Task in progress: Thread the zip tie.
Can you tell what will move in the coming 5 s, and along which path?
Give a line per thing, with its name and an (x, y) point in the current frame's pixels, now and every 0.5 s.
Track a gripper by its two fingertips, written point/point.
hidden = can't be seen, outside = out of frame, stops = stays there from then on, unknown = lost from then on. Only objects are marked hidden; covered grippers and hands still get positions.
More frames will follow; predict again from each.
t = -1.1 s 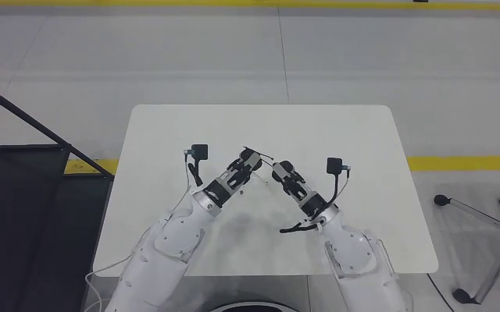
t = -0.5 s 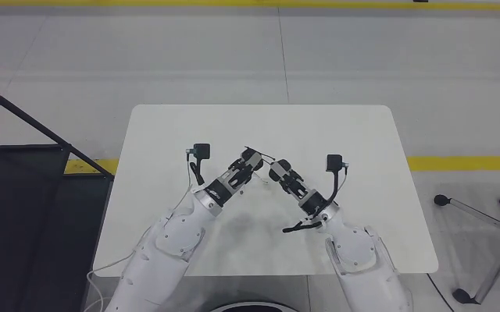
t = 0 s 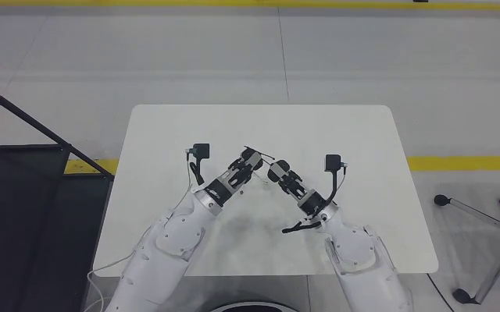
black zip tie: (260, 155) (266, 149) (283, 147) (286, 149) (281, 158) (277, 162) (275, 163) (275, 164) (278, 163) (283, 162) (272, 166)
robot's left gripper: (259, 152)/(260, 152) (252, 153)/(264, 154) (239, 156)/(235, 147) (244, 162)/(229, 147) (249, 165)/(221, 144) (257, 159)/(246, 149) (259, 159)/(249, 149) (257, 155)/(253, 151) (254, 154)/(254, 154) (250, 156)/(250, 156) (246, 156)/(233, 145)
robot's right gripper: (271, 163)/(271, 163) (279, 157)/(279, 157) (294, 156)/(293, 156) (296, 158)/(296, 158) (292, 166)/(291, 166) (286, 171)/(286, 171) (284, 171)/(284, 171) (284, 172)/(283, 172) (301, 164)/(300, 164) (333, 159)/(333, 159) (313, 164)/(312, 164)

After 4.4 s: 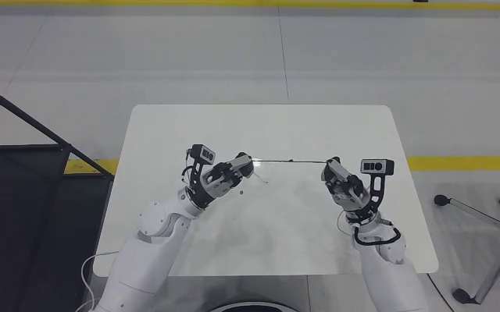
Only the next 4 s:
black zip tie: (285, 161) (274, 166) (263, 170) (250, 174) (252, 160) hidden (265, 164) hidden hidden
robot's left gripper: (251, 156)/(251, 156) (249, 156)/(242, 149) (233, 167)/(219, 148) (229, 166)/(216, 145) (214, 167)/(202, 143) stops
robot's right gripper: (331, 159)/(330, 159) (317, 163)/(316, 163) (275, 177)/(275, 176) (269, 180)/(269, 179) (256, 166)/(257, 165) (266, 167)/(267, 167) (264, 172)/(264, 172) (255, 176)/(261, 171) (251, 176)/(271, 163)

